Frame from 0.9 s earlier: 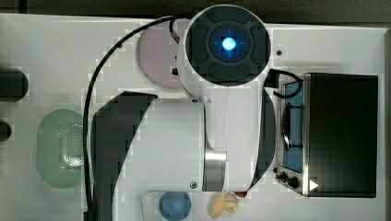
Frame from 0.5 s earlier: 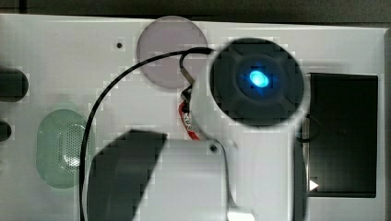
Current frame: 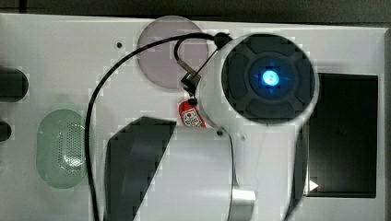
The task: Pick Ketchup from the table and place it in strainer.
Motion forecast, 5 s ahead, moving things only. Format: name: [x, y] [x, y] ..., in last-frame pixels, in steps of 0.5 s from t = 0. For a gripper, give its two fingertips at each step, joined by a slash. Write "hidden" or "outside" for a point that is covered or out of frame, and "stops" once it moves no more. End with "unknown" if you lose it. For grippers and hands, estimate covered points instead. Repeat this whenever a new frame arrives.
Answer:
red ketchup bottle: [195, 124] hidden [195, 124] [195, 124] [195, 124] hidden hidden [163, 129] [112, 136] [81, 141] [73, 143]
gripper: [231, 118]/[197, 92] [220, 107]/[187, 105] [211, 117]/[183, 123] [214, 111]/[187, 118] [206, 123]/[182, 131] [202, 126]/[185, 130] [205, 126]/[187, 131] [194, 118]/[170, 124] [122, 132]/[97, 135] [66, 149]/[42, 149] [76, 153]/[48, 149]

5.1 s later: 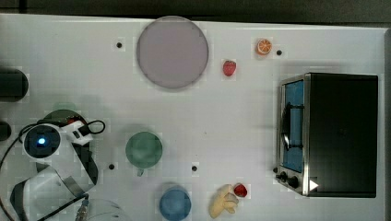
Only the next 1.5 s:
gripper: [81, 155]/[53, 150] [85, 136]/[54, 126] [117, 131]/[83, 105] [203, 143]/[177, 104]

